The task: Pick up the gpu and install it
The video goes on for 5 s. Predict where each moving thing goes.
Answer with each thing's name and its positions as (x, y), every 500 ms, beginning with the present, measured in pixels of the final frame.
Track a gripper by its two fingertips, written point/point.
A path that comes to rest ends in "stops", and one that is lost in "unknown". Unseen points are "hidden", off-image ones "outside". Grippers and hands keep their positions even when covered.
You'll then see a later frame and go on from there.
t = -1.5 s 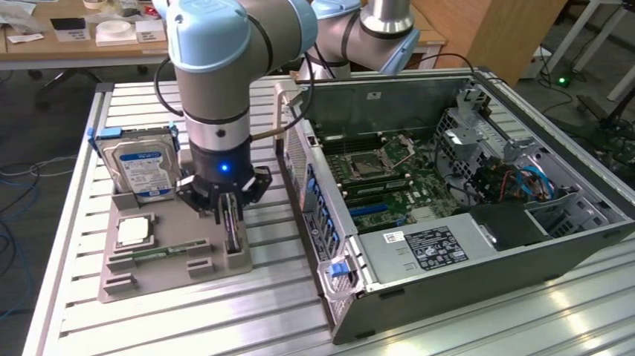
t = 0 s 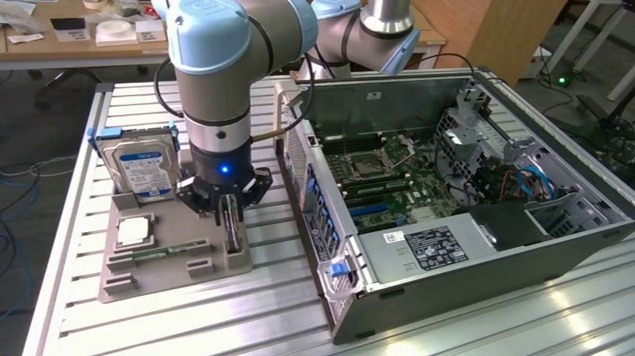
graphics card with black fan: (229, 213) (229, 213) (229, 213) (229, 213) (229, 213) (229, 213) (229, 213) (229, 212) (229, 209) (228, 202) (227, 194)
gripper: (238, 218)/(218, 222) (238, 218)/(218, 222) (236, 219)/(221, 221) (235, 219)/(221, 221) (235, 219)/(223, 221) (235, 219)/(224, 221) (235, 219)/(224, 221) (235, 219)/(224, 221) (235, 216)/(223, 218) (234, 211)/(222, 212) (233, 203)/(221, 204)

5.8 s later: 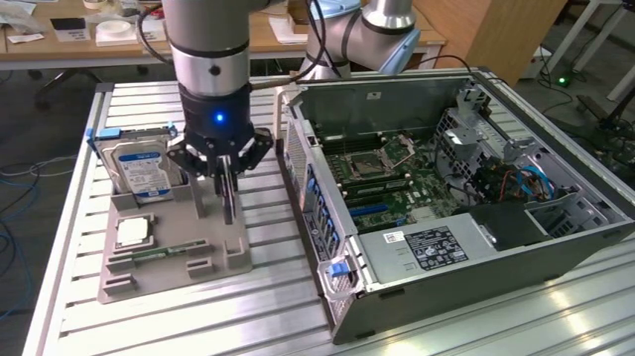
graphics card with black fan: (225, 182) (224, 174) (223, 164) (221, 154) (220, 143) (218, 132) (217, 120) (215, 108) (233, 104) (250, 101) (268, 98)
gripper: (232, 189)/(219, 191) (231, 180)/(217, 181) (230, 170)/(216, 171) (228, 160)/(214, 161) (227, 148)/(212, 149) (226, 136)/(210, 137) (224, 124)/(209, 125) (223, 114)/(207, 115) (223, 104)/(207, 105) (243, 102)/(226, 103) (271, 101)/(255, 102)

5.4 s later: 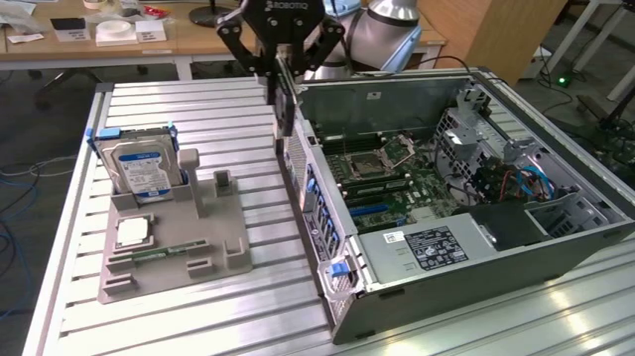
graphics card with black fan: (282, 95) (297, 94) (313, 93) (328, 92) (342, 92) (355, 91) (368, 90) (381, 89) (393, 88) (404, 87) (414, 86)
gripper: (285, 100)/(270, 101) (301, 100)/(287, 100) (315, 99)/(301, 100) (330, 99)/(316, 99) (342, 98)/(328, 99) (353, 98)/(340, 98) (365, 97)/(353, 98) (378, 97)/(365, 97) (388, 96)/(376, 97) (399, 96)/(387, 96) (409, 95)/(397, 96)

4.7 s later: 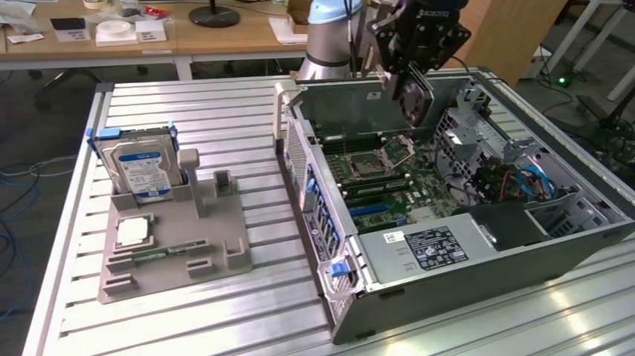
graphics card with black fan: (409, 87) (417, 86) (426, 85) (435, 84) (443, 84) (450, 83) (456, 82) stops
gripper: (403, 95)/(391, 96) (412, 95)/(401, 95) (422, 94)/(410, 95) (431, 94)/(420, 94) (440, 93)/(429, 93) (449, 92)/(438, 93) (455, 92)/(445, 92) stops

